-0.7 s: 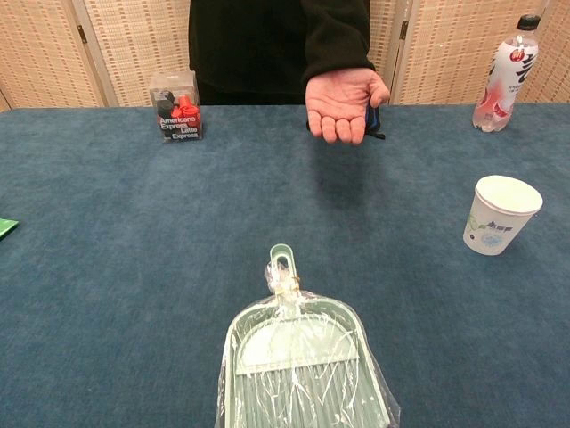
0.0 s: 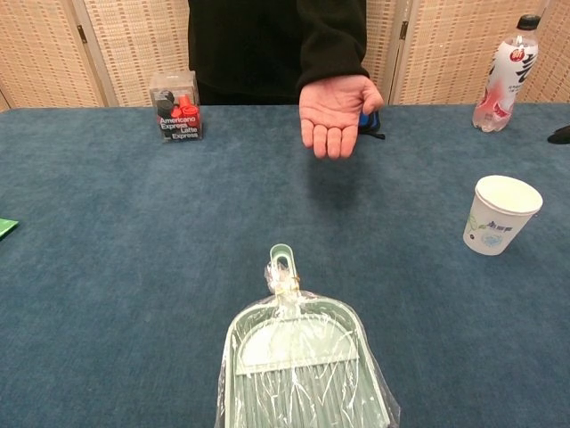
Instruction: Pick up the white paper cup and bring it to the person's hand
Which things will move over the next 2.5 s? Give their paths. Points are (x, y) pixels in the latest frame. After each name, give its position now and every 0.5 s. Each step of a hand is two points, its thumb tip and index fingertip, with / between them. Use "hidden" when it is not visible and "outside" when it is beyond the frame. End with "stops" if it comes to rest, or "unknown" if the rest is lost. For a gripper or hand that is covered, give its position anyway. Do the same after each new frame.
white paper cup: (499, 215) (499, 215) (499, 203) (466, 139) (395, 71) (364, 90)
five-fingered robot hand (right): (568, 208)/(549, 139) (505, 217)/(461, 148) (492, 202)/(456, 160) (456, 133)/(427, 109) (382, 66)/(361, 37) (349, 91)/(332, 55)
human hand (left): (366, 111)/(346, 155) (363, 115)/(340, 160) (368, 117)/(346, 162) (377, 118)/(356, 161) (388, 118)/(363, 156) (391, 119)/(359, 151)

